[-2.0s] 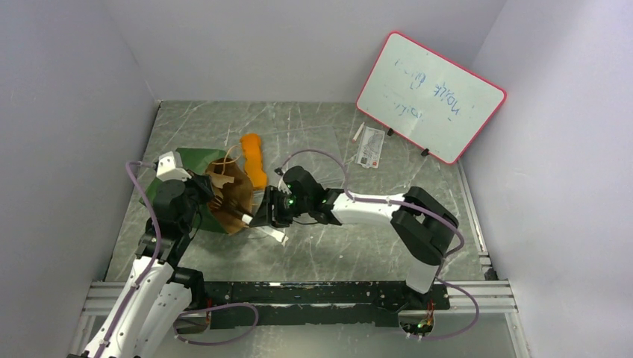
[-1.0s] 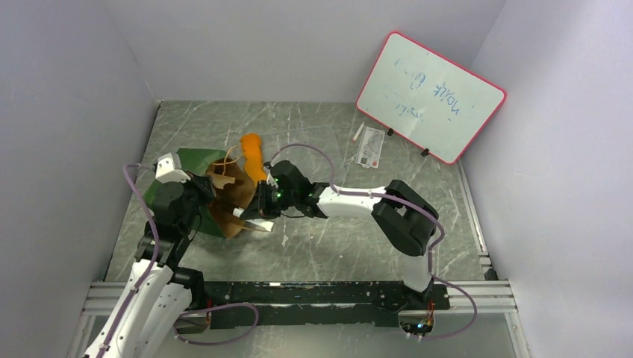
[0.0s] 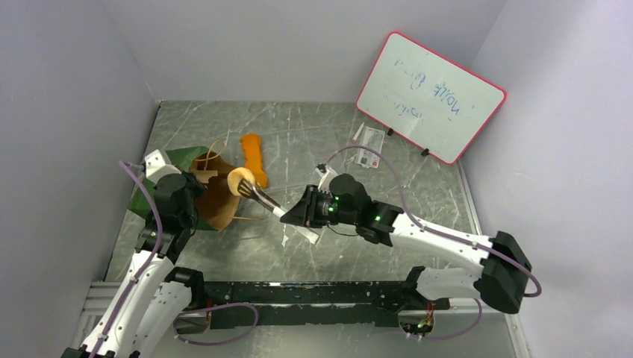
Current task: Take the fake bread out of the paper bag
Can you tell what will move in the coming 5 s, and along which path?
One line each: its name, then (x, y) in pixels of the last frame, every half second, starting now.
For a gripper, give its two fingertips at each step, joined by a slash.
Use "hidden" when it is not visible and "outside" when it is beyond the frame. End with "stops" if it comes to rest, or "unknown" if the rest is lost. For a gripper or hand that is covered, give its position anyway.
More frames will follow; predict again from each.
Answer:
green paper bag: (187, 188) (184, 191) (189, 195) (192, 195) (193, 195) (193, 195) (193, 195) (194, 196) (196, 199) (199, 201) (201, 202)
white-handled metal tongs: (278, 211) (294, 192) (294, 174) (291, 168) (295, 171) (290, 164) (298, 165) (298, 178) (282, 213) (266, 227) (252, 225)
round bread bun: (240, 181) (271, 158) (277, 147) (273, 143) (277, 144) (272, 141) (276, 143) stops
robot's left gripper: (191, 173)/(192, 173) (187, 174)/(187, 174) (192, 177)/(193, 177) (195, 177)/(195, 177) (197, 177)/(197, 177) (197, 177)/(197, 177) (197, 177)/(197, 177) (200, 178)/(201, 178) (202, 181)/(203, 181) (207, 186)/(207, 186) (209, 189)/(209, 189)
robot's right gripper: (283, 218)/(287, 219) (296, 197)/(301, 198) (295, 180)/(299, 181) (291, 173)/(298, 176) (296, 176)/(303, 180) (291, 169)/(298, 173) (299, 171)/(307, 176) (301, 177)/(309, 180) (281, 220)/(289, 219) (269, 243)/(278, 241) (252, 223)/(261, 224)

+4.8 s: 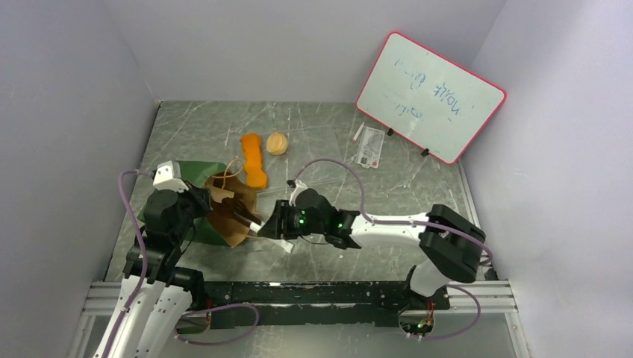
green paper bag: (201, 202) (201, 202) (201, 202) (201, 202) (201, 202) (198, 201) (194, 200) (191, 197) (187, 195) stops
white-handled metal tongs: (258, 228) (243, 218) (238, 217) (238, 217) (231, 211) (237, 205) (248, 203) (258, 221) (274, 215) (294, 197) (316, 165)
brown bread slice: hidden hidden hidden hidden hidden hidden hidden (226, 191) (244, 177) (270, 156) (305, 131)
crescent bread roll: hidden hidden (217, 222) (216, 222) (216, 222) (212, 221) (208, 218) (205, 215) stops
robot's left gripper: (209, 189)/(209, 189) (210, 189)/(210, 189) (210, 189)/(210, 189) (208, 189)/(208, 189) (209, 189)/(210, 189) (206, 188)/(206, 188) (199, 185)/(200, 185) (194, 181)/(194, 181) (185, 177)/(186, 177) (183, 176)/(184, 176) (192, 176)/(192, 176)
robot's right gripper: (259, 232)/(268, 232) (245, 220)/(253, 222) (239, 221)/(248, 224) (244, 221)/(253, 225) (234, 215)/(241, 218) (243, 208)/(247, 209) (253, 210)/(257, 211) (262, 227)/(266, 228) (277, 227)/(281, 228) (299, 201)/(303, 202) (317, 171)/(321, 174)

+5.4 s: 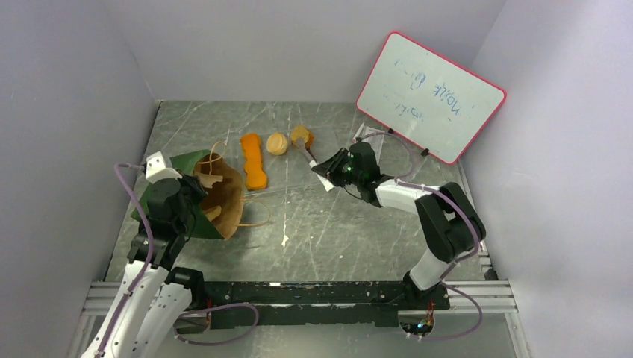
white-handled metal tongs: (314, 164) (315, 158) (322, 165) (333, 167) (314, 179) (289, 202) (271, 230) (262, 238) (256, 239) (251, 238) (245, 235)
robot's left gripper: (197, 176)/(197, 176) (198, 176)/(198, 176) (198, 175)/(199, 175) (199, 177)/(199, 176) (202, 181)/(202, 181) (204, 183)/(204, 183) (205, 182)/(205, 182) (206, 181)/(206, 181) (208, 182)/(209, 182) stops
robot's right gripper: (315, 169)/(318, 172) (315, 162)/(320, 169) (323, 169)/(328, 177) (333, 171)/(339, 178) (314, 179)/(322, 183) (287, 219)/(296, 219) (274, 237)/(283, 237) (265, 244)/(274, 245) (258, 246)/(267, 249) (253, 243)/(261, 247) (245, 239)/(251, 243)

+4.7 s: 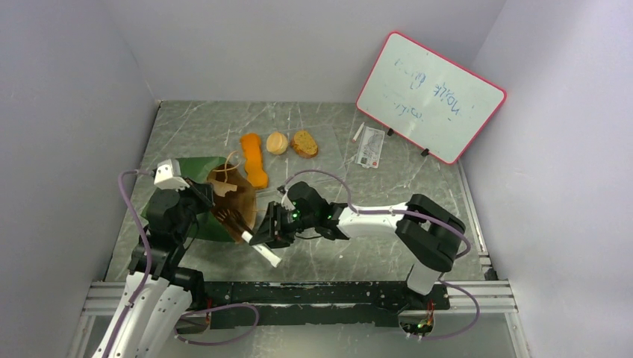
green paper bag: (201, 198) (202, 198) (195, 196) (189, 194) (187, 194) (189, 196) (192, 196) (193, 196) (194, 197) stops
white-handled metal tongs: (247, 237) (242, 233) (261, 227) (283, 213) (307, 171) (328, 151) (329, 160) (330, 168) (331, 172) (330, 171) (313, 186)
crescent bread roll: (220, 216) (221, 213) (231, 199) (254, 179) (290, 128) (320, 112) (323, 125) (324, 133) (324, 136) stops
robot's left gripper: (211, 183)/(211, 183) (213, 182)/(213, 182) (203, 183)/(203, 182) (199, 181)/(199, 181) (197, 180)/(197, 180) (201, 181)/(202, 181) stops
robot's right gripper: (251, 242)/(258, 247) (247, 240)/(248, 241) (265, 235)/(266, 236) (285, 224)/(287, 225) (307, 181)/(309, 182) (328, 158)/(330, 160) (328, 169)/(330, 171) (326, 174)/(332, 179) (331, 174)/(336, 179) (336, 176)/(342, 180) (318, 188)/(324, 190)

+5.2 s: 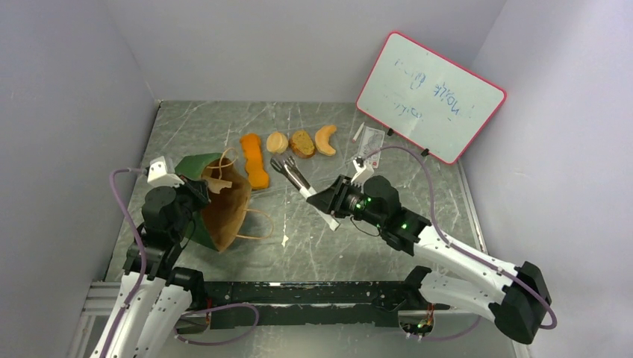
white-handled metal tongs: (306, 192) (293, 212) (279, 233) (260, 225) (241, 216) (229, 212) (223, 211) (221, 211) (220, 212) (231, 209) (247, 204)
robot's left gripper: (205, 180)/(205, 180) (205, 185)/(206, 184) (207, 185)/(207, 185) (208, 186)/(208, 186) (211, 188)/(211, 187) (213, 188)/(213, 188) (215, 189)/(215, 189) (216, 189)/(216, 188) (216, 189)/(216, 189) (211, 187)/(211, 187) (205, 187)/(205, 187)
robot's right gripper: (309, 198)/(315, 200) (296, 225)/(302, 224) (285, 240)/(291, 238) (254, 230)/(261, 229) (242, 220)/(250, 221) (236, 216)/(244, 218) (231, 216)/(239, 219) (227, 212)/(235, 215) (222, 211)/(229, 215) (235, 214)/(238, 215) (255, 201)/(258, 203)

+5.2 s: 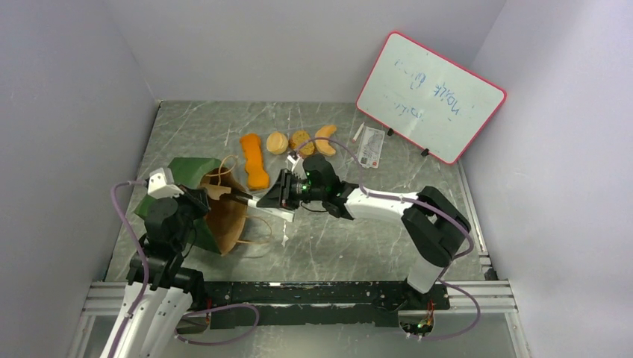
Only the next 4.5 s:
white-handled metal tongs: (253, 202) (244, 206) (233, 212) (230, 223) (237, 236) (238, 239) (238, 240) (237, 240) (236, 239) (230, 224)
robot's left gripper: (204, 188)/(204, 188) (202, 189)/(203, 189) (205, 189)/(206, 189) (207, 190)/(207, 190) (208, 191)/(209, 191) (210, 192)/(210, 191) (214, 191)/(215, 191) (217, 192)/(217, 191) (217, 191)/(217, 191) (224, 192)/(224, 192)
robot's right gripper: (258, 204)/(261, 206) (240, 207)/(246, 209) (237, 213)/(244, 214) (229, 222)/(238, 222) (230, 227)/(241, 227) (234, 232)/(245, 230) (240, 245)/(252, 238) (241, 248)/(251, 240) (240, 245)/(247, 239) (231, 230)/(237, 224)

